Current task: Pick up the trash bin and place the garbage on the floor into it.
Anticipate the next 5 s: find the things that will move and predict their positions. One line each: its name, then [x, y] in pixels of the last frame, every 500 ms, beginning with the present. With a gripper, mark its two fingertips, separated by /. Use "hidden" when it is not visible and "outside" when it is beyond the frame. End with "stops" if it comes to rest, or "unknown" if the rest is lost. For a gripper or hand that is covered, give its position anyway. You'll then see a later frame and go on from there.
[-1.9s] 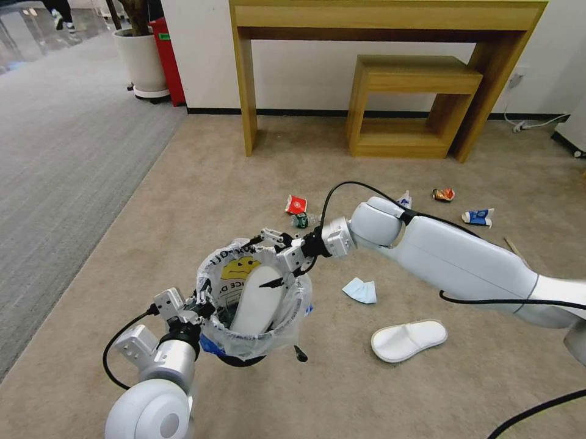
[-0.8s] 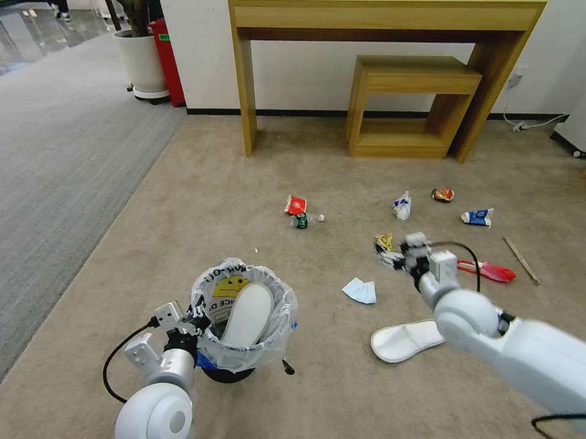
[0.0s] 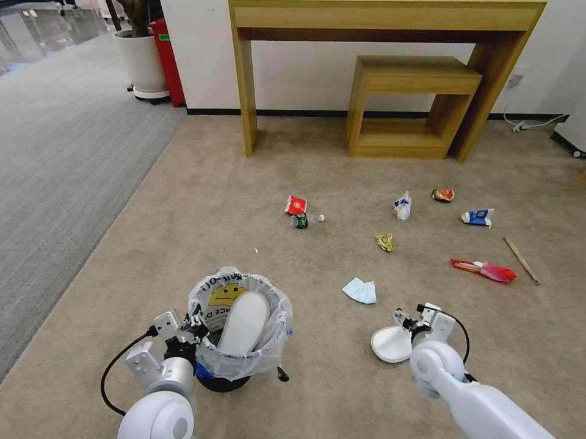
white slipper 2: [408, 340] [408, 340] [408, 340] [414, 341] [410, 329] [373, 268] [326, 220] [300, 220] [262, 236] [235, 261] [225, 282]
robot's right gripper: [433, 325]/[400, 309] [431, 340]/[398, 324] [417, 344]/[393, 331] [416, 340]/[408, 336] [413, 322]/[413, 322] [377, 261]/[377, 261] [336, 221]/[336, 221] [313, 223]/[312, 223] [275, 242]/[275, 242] [245, 266]/[245, 266] [241, 286]/[241, 286]

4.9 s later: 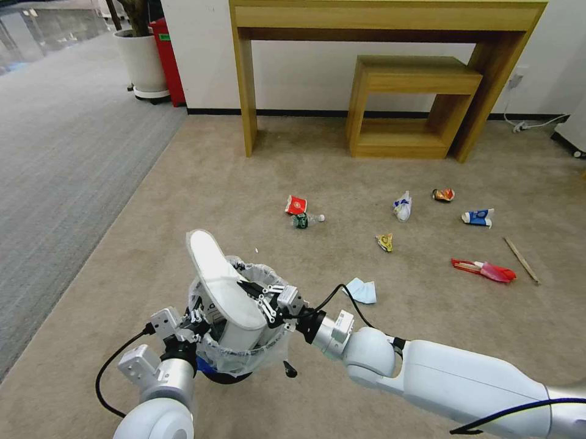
trash bin with plastic liner: [240, 319] [241, 317] [241, 320] [241, 323] [236, 325] [233, 333] [233, 337] [229, 335] stops
white slipper 1: [244, 317] [245, 316] [248, 318] [247, 321] [243, 323] [241, 331] [240, 335] [237, 333] stops
white slipper 2: [225, 282] [226, 285] [231, 306] [233, 320] [229, 322] [226, 329] [225, 332] [222, 330] stops
light blue face mask: [361, 291] [361, 291] [361, 291] [361, 291] [361, 291] [361, 291] [361, 291] [361, 291] [364, 307] [367, 322] [371, 338]
plastic bottle with green label: [307, 220] [307, 220] [307, 220] [307, 220] [307, 220] [307, 220] [307, 220] [307, 220] [307, 230] [307, 240] [309, 249]
robot's left gripper: [200, 301]/[201, 301] [200, 300]/[202, 299] [201, 302]/[202, 301] [200, 306]/[201, 305] [194, 308]/[196, 307] [193, 314]/[194, 313] [194, 317]/[195, 316] [189, 316]/[191, 315] stops
robot's right gripper: [240, 283]/[240, 283] [241, 288]/[239, 292] [250, 273]/[232, 298] [293, 229]/[260, 255] [386, 212]/[350, 215] [428, 228]/[390, 232] [450, 241]/[409, 244] [445, 247]/[405, 250] [438, 247]/[399, 251] [433, 249]/[394, 253] [429, 249]/[391, 254]

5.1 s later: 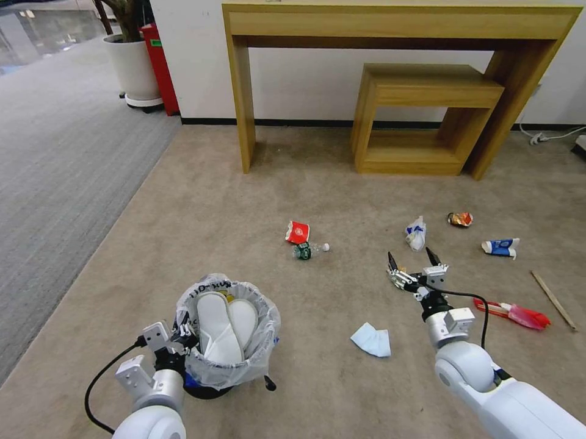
trash bin with plastic liner: [226, 334] [226, 333] [226, 333] [226, 333] [225, 333] [225, 333] [225, 333] [225, 333] [226, 333] [226, 329] [222, 320]
white slipper 1: [234, 332] [234, 331] [234, 330] [234, 330] [233, 330] [232, 330] [232, 330] [232, 330] [233, 330] [234, 326] [232, 318]
white slipper 2: [219, 329] [219, 328] [220, 328] [220, 328] [220, 328] [220, 328] [219, 328] [219, 328] [220, 328] [219, 324] [215, 316]
light blue face mask: [372, 340] [372, 342] [372, 343] [372, 343] [372, 343] [371, 341] [369, 337] [361, 328] [312, 291] [269, 270] [244, 280]
robot's left gripper: [187, 316]/[188, 315] [187, 316]/[189, 315] [189, 314]/[191, 314] [189, 316]/[190, 315] [189, 318]/[191, 318] [189, 320]/[190, 319] [189, 319]/[190, 319] [187, 319]/[189, 319] [187, 321]/[188, 320] [191, 316]/[192, 315] [179, 301]/[181, 300]
robot's right gripper: [428, 249]/[390, 254] [419, 277]/[388, 279] [423, 326]/[398, 334] [417, 341]/[393, 345] [394, 350]/[373, 356] [380, 349]/[363, 355] [369, 352]/[366, 353] [361, 332]/[361, 333] [329, 281]/[329, 281] [265, 288]/[264, 289] [248, 293]/[248, 293]

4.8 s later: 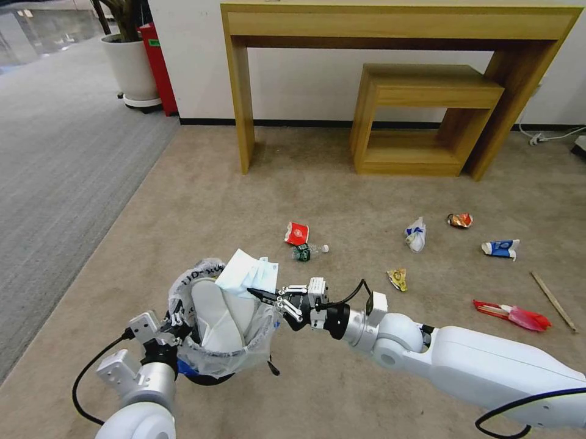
trash bin with plastic liner: [223, 321] [221, 319] [219, 317] [217, 319] [218, 320] [217, 317] [213, 317] [209, 324] [206, 329] [202, 333] [197, 331]
white slipper 1: [233, 318] [231, 317] [229, 315] [227, 317] [228, 318] [227, 314] [222, 315] [217, 321] [215, 328] [212, 334] [208, 333]
white slipper 2: [216, 316] [214, 315] [212, 314] [211, 316] [211, 317] [210, 314] [207, 314] [202, 320] [197, 326] [192, 331] [187, 331]
light blue face mask: [247, 276] [237, 287] [227, 298] [231, 305] [242, 310] [243, 311] [240, 311] [236, 315] [231, 326] [227, 334] [223, 336]
robot's left gripper: [180, 304]/[182, 303] [176, 302]/[178, 301] [172, 300]/[173, 300] [173, 302]/[174, 301] [174, 306]/[175, 305] [176, 300]/[177, 300] [168, 301]/[169, 301] [166, 308]/[168, 307] [157, 312]/[159, 312] [162, 318]/[163, 317] [156, 311]/[158, 311]
robot's right gripper: [251, 290]/[251, 291] [227, 306]/[227, 306] [228, 312]/[227, 313] [230, 300]/[221, 322] [244, 296]/[227, 338] [239, 304]/[224, 347] [242, 298]/[227, 342] [273, 250]/[248, 279] [364, 208]/[331, 220] [421, 216]/[384, 226] [442, 225]/[403, 235]

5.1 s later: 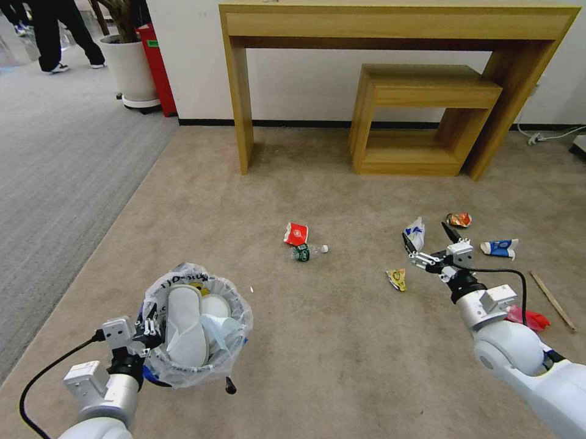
white slipper 1: [207, 328] [205, 327] [203, 327] [202, 325] [201, 325] [200, 325] [198, 325] [206, 320] stops
light blue face mask: [223, 331] [221, 330] [219, 330] [217, 328] [216, 327] [216, 327] [214, 327] [222, 321] stops
plastic bottle with green label: [309, 252] [308, 256] [310, 265] [311, 277] [312, 293] [314, 313] [316, 324] stops
robot's right gripper: [443, 225]/[404, 235] [441, 226]/[401, 237] [436, 226]/[397, 237] [431, 226]/[392, 237] [427, 226]/[390, 237] [420, 225]/[383, 236] [400, 226]/[366, 244] [397, 276]/[382, 309] [386, 299]/[377, 332] [348, 318]/[344, 348] [339, 316]/[335, 345]

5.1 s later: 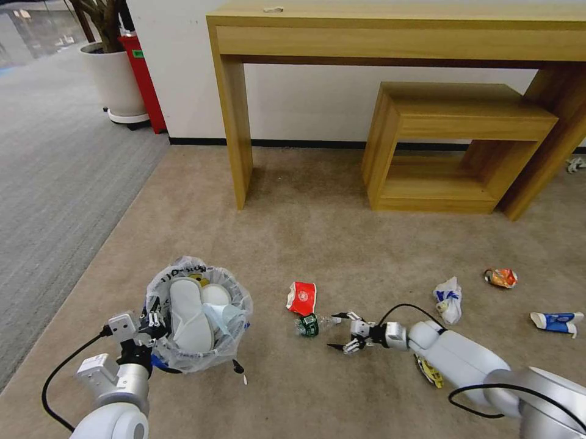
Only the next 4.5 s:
trash bin with plastic liner: [198, 316] [199, 315] [201, 314] [202, 315] [205, 315] [208, 315] [209, 315] [208, 313] [205, 310] [203, 308]
white slipper 2: [190, 316] [192, 315] [194, 315] [195, 316] [198, 316] [201, 316] [202, 316] [200, 314] [197, 311] [196, 309]
robot's left gripper: [158, 300]/[159, 300] [157, 298]/[158, 298] [161, 298]/[162, 298] [163, 299]/[164, 298] [166, 300]/[167, 299] [168, 300]/[170, 300] [170, 300]/[171, 299] [167, 297]/[168, 297] [164, 295]/[166, 295] [161, 293]/[163, 292]
robot's right gripper: [333, 317]/[329, 345] [321, 316]/[316, 343] [330, 314]/[325, 341] [335, 315]/[329, 341] [332, 322]/[328, 336] [332, 322]/[331, 327] [339, 309]/[334, 329] [325, 302]/[316, 329] [314, 306]/[305, 334] [305, 320]/[300, 338]

